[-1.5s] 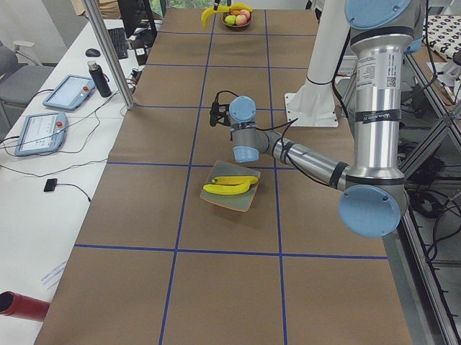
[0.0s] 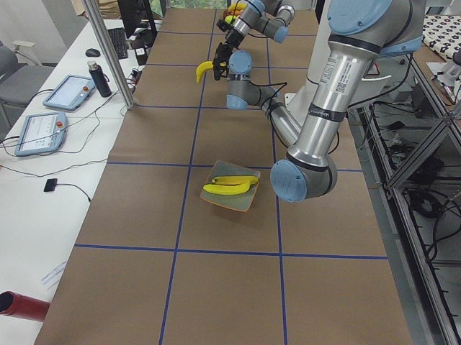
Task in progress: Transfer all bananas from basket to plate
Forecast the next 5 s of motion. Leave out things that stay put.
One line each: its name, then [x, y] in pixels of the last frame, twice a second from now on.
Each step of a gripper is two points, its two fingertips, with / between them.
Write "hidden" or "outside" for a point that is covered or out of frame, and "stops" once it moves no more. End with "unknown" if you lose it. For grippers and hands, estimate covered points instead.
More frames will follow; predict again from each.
yellow banana: [209, 69] [215, 70] [221, 72] [222, 72] [222, 72] [222, 81] [222, 97] [222, 112] [223, 135] [225, 164] [228, 169]
robot's left gripper: [237, 84]/[237, 64] [238, 82]/[238, 62] [238, 81]/[238, 61] [240, 76]/[241, 59] [242, 72]/[243, 60] [242, 71]/[242, 64] [241, 75]/[241, 68] [240, 103]/[240, 96] [243, 140]/[244, 134] [244, 170]/[247, 163] [242, 178]/[248, 162]
robot's right gripper: [213, 65]/[216, 67] [221, 66]/[224, 69] [226, 66]/[229, 69] [226, 66]/[230, 69] [226, 65]/[230, 68] [226, 65]/[229, 68] [226, 51]/[231, 58] [219, 46]/[225, 47] [217, 41]/[221, 37] [219, 30]/[220, 23] [220, 22]/[220, 15]

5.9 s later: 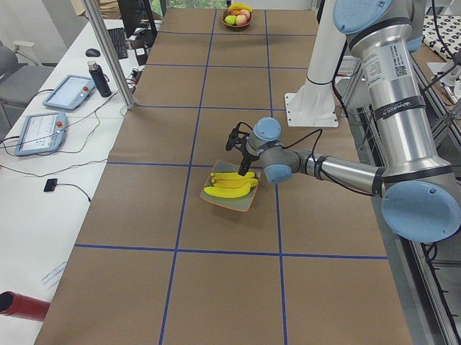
robot's left gripper: [240, 172]/[247, 155] [240, 170]/[247, 153] [239, 169]/[247, 151] [239, 167]/[247, 150] [239, 167]/[247, 150] [239, 166]/[246, 149] [238, 165]/[246, 148] [237, 164]/[245, 147] [237, 164]/[245, 147] [235, 156]/[243, 139] [233, 129]/[241, 111]
robot's right gripper: [229, 4]/outside outside [240, 2]/outside [244, 5]/outside [244, 7]/[244, 2] [244, 7]/[244, 4] [243, 9]/[243, 5] [241, 7]/[241, 5] [234, 1]/outside outside outside

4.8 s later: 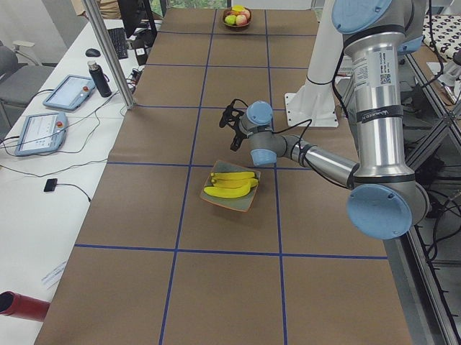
yellow banana: hidden hidden [205, 21] [212, 36] [220, 51] [226, 65] [227, 65] [226, 70] [226, 75] [224, 103] [222, 136]
robot's left gripper: [233, 145]/[241, 128] [238, 107]/[244, 89] [239, 89]/[245, 70] [240, 78]/[245, 59] [241, 77]/[245, 58] [241, 78]/[246, 59] [245, 76]/[250, 60] [247, 71]/[248, 64] [245, 76]/[247, 69] [242, 107]/[243, 100] [239, 143]/[241, 136]
robot's right gripper: outside outside [207, 21]/[208, 22] [211, 44]/[213, 46] [223, 58]/[225, 60] [233, 63]/[235, 65] [233, 63]/[235, 65] [232, 63]/[234, 65] [227, 53]/[231, 57] [214, 42]/[219, 43] [213, 38]/[217, 35]

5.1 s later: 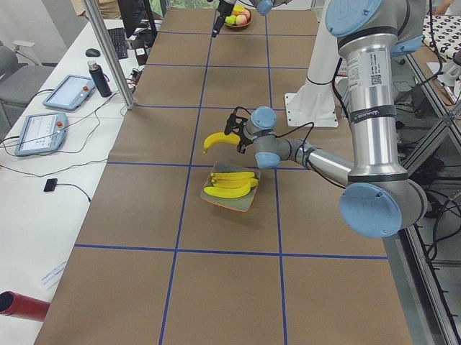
yellow banana: [222, 140] [225, 161] [227, 166] [228, 168] stops
robot's left gripper: [239, 148]/[242, 141] [242, 172]/[245, 166] [239, 178]/[246, 163] [237, 177]/[244, 160] [222, 195]/[233, 177] [218, 224]/[230, 204] [226, 238]/[235, 215] stops
robot's right gripper: [214, 37]/[217, 34] [215, 30]/[217, 25] [215, 29]/[217, 24] [217, 25]/[217, 20] [223, 17]/[222, 10] [232, 10]/[229, 4] [239, 5]/outside [240, 3]/outside stops

